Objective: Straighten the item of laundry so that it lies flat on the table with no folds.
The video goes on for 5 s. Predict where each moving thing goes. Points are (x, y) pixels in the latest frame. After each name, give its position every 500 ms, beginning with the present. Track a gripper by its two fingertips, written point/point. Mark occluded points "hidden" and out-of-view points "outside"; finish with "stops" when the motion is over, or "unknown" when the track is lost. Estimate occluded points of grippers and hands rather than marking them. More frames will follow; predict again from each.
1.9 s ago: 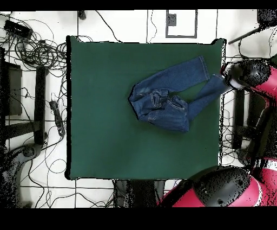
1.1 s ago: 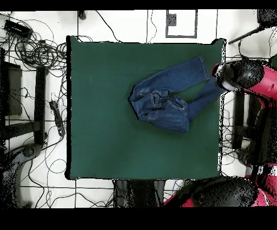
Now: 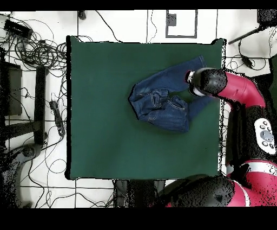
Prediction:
gripper: (191, 77)/(199, 80) (183, 83)/(191, 86) (176, 86)/(184, 89) (169, 90)/(177, 92) (165, 94)/(173, 97) (165, 94)/(172, 96) (166, 93)/(167, 93) (167, 93)/(167, 93) (168, 95)/(168, 95) (174, 104)/(174, 104) (172, 110)/(173, 110)

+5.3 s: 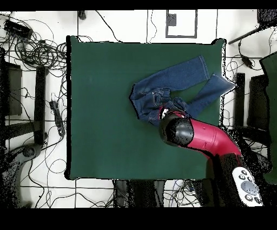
blue denim jeans: (176, 96) (176, 96) (177, 97) (177, 97) (177, 97) (177, 97) (176, 98) (175, 99) (174, 101) (173, 103) (172, 105)
gripper: (168, 110)/(176, 113) (174, 111)/(182, 114) (179, 108)/(186, 112) (178, 110)/(186, 113) (182, 111)/(182, 111) (182, 111)/(182, 111) (174, 112)/(174, 112) (161, 119)/(161, 119) (157, 126)/(157, 126) (153, 137)/(153, 137) (150, 141)/(150, 141)

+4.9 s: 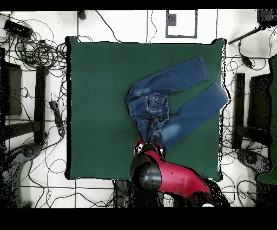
gripper: (151, 141)/(151, 141) (147, 146)/(147, 146) (137, 156)/(138, 156) (131, 167)/(139, 168) (142, 171)/(151, 174) (158, 154)/(167, 157) (172, 126)/(181, 129) (173, 112)/(182, 115) (170, 110)/(178, 113) (165, 110)/(173, 112) (162, 109)/(170, 111)

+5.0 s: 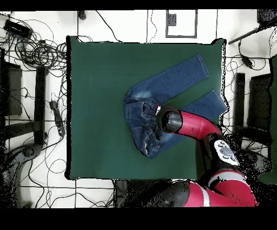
gripper: (162, 109)/(170, 111) (152, 107)/(160, 109) (145, 105)/(153, 107) (139, 102)/(147, 105) (131, 109)/(140, 112) (125, 117)/(133, 119) (125, 121)/(132, 124) (123, 120)/(130, 124) (110, 120)/(117, 125) (96, 123)/(103, 128) (102, 125)/(110, 130)

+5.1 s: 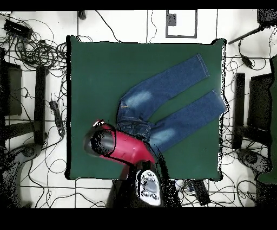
gripper: (106, 125)/(113, 130) (137, 116)/(144, 122) (159, 110)/(165, 117) (169, 111)/(175, 117) (165, 112)/(171, 117) (154, 115)/(161, 119) (151, 112)/(158, 117) (148, 112)/(155, 116) (146, 116)/(153, 120) (145, 119)/(152, 123) (144, 121)/(151, 124)

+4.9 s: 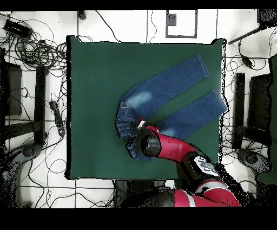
blue denim jeans: (165, 111) (163, 113) (161, 115) (160, 115) (159, 116) (157, 117) stops
gripper: (145, 119)/(151, 123) (142, 128)/(149, 132) (139, 134)/(146, 137) (139, 134)/(146, 137) (132, 135)/(139, 138) (124, 135)/(131, 138) (123, 135)/(130, 138) (123, 135)/(131, 138) (138, 135)/(145, 139) (160, 131)/(167, 135) (176, 126)/(183, 131)

